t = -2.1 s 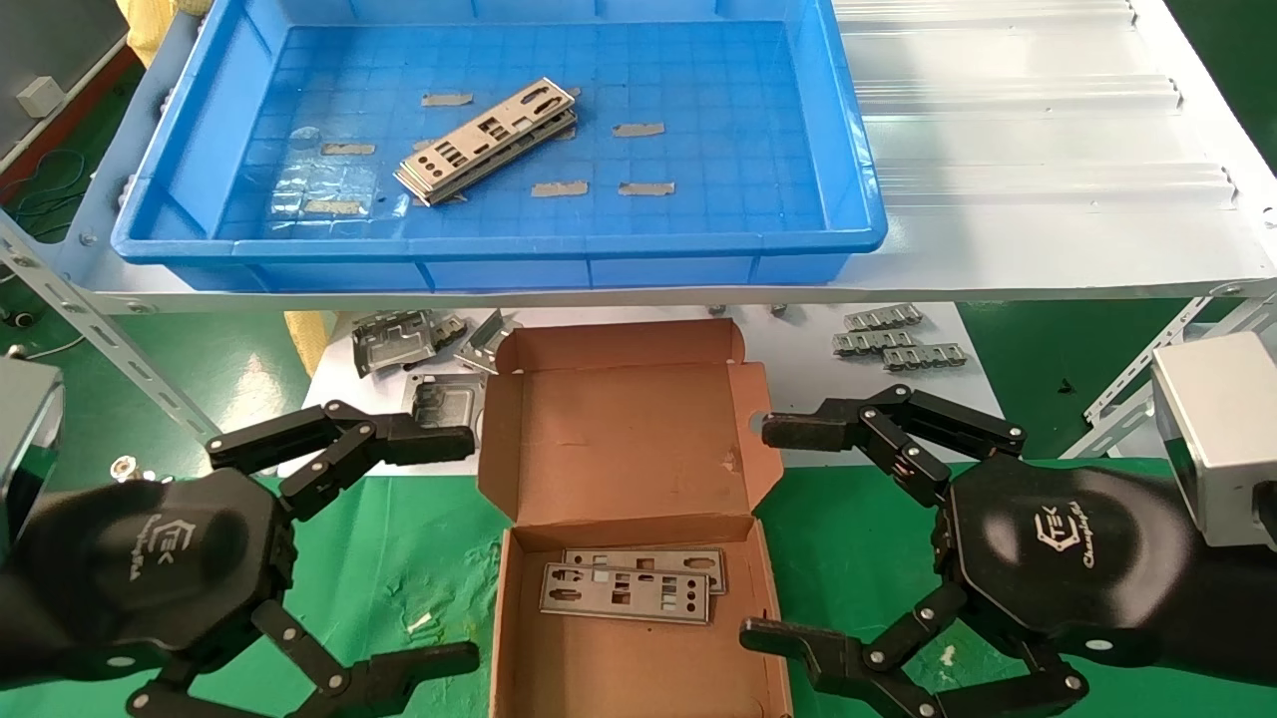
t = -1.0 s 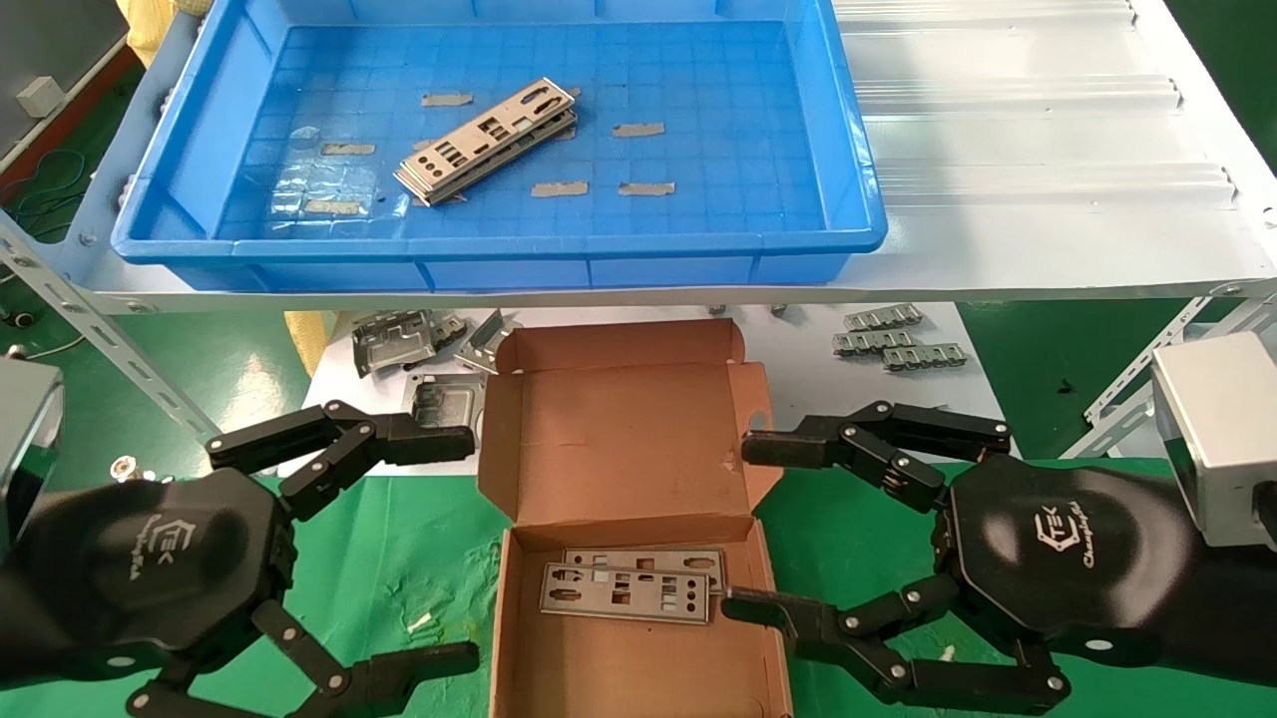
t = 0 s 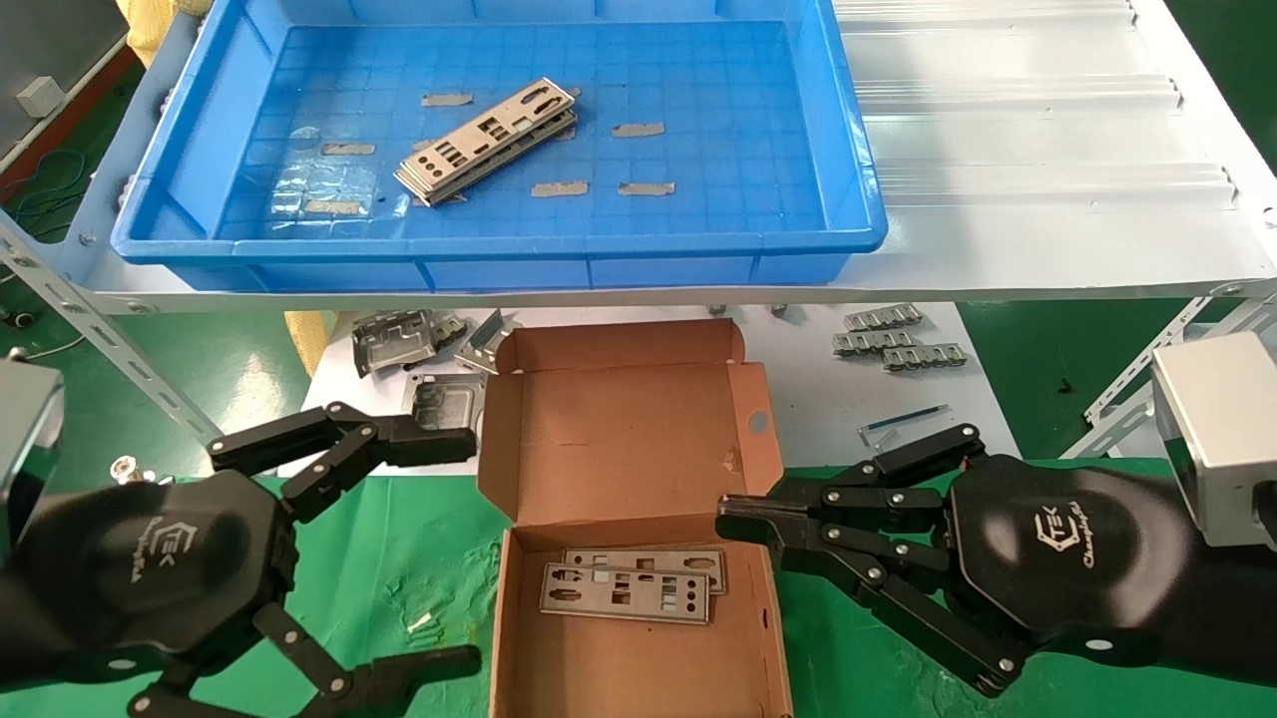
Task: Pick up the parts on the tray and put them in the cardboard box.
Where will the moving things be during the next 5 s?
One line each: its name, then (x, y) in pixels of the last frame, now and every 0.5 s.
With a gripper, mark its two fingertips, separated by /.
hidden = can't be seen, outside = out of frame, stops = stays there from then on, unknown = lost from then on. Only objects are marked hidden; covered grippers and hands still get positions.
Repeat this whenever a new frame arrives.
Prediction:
perforated metal I/O plate: (487, 134) (487, 134) (487, 134) (487, 134) (487, 134) (487, 134) (484, 122) (509, 105) (558, 142) (612, 387) (626, 545)
robot's left gripper: (452, 599)/(447, 432) (499, 217)/(455, 112) (525, 84)/(463, 25) (522, 98)/(458, 48) (529, 136)/(470, 84) (532, 142)/(482, 98) (527, 129)/(497, 102) (519, 78)/(497, 57) (585, 118)/(569, 87) (617, 370)/(612, 332) (640, 566)/(639, 530)
robot's right gripper: (789, 536)/(791, 514) (789, 529)/(790, 521) (789, 529)/(790, 521) (789, 536)/(791, 514) (795, 567)/(799, 488) (812, 604)/(817, 463) (821, 618)/(825, 456) stops

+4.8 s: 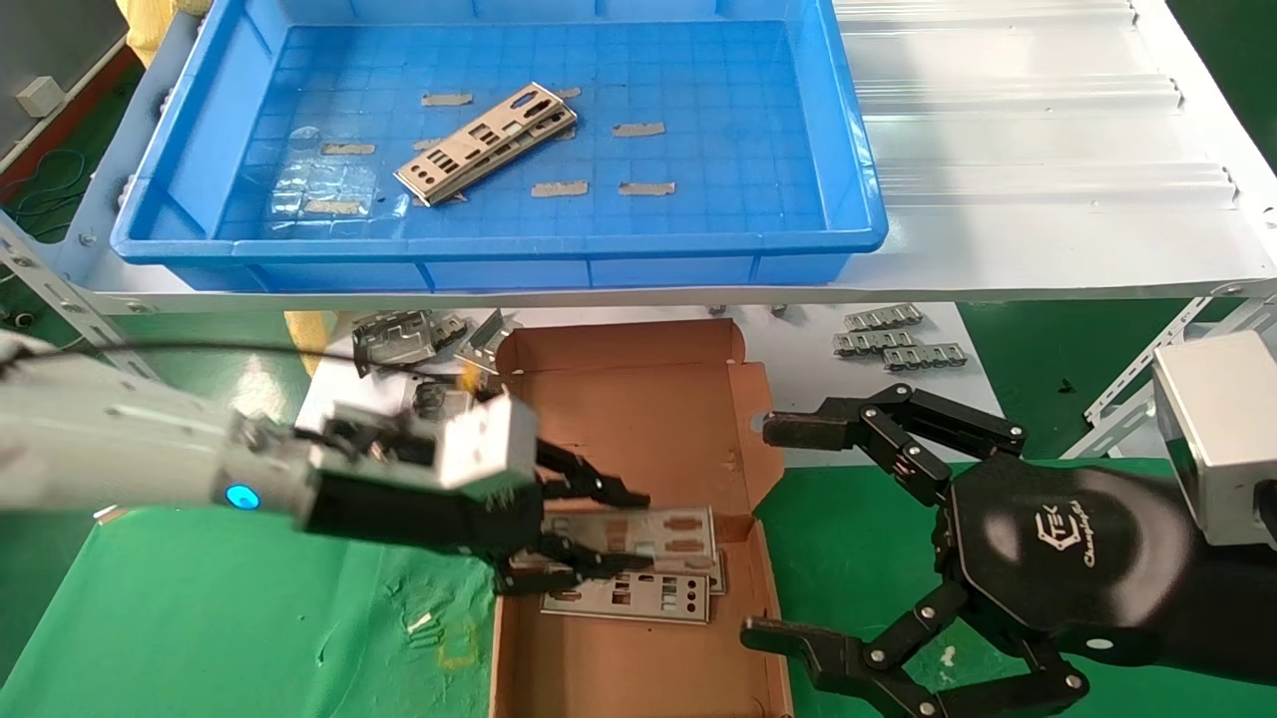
perforated metal I/O plate: (626, 536) (625, 558) (623, 580) stops
robot's left gripper: (632, 511)/(630, 474) (643, 601)/(645, 566) (646, 606)/(648, 569) (663, 619)/(664, 558) (658, 558)/(648, 465) (644, 537)/(631, 433) (612, 523)/(596, 417) (561, 520)/(544, 406) (505, 547)/(493, 415) (456, 623)/(453, 457) (444, 653)/(445, 474)

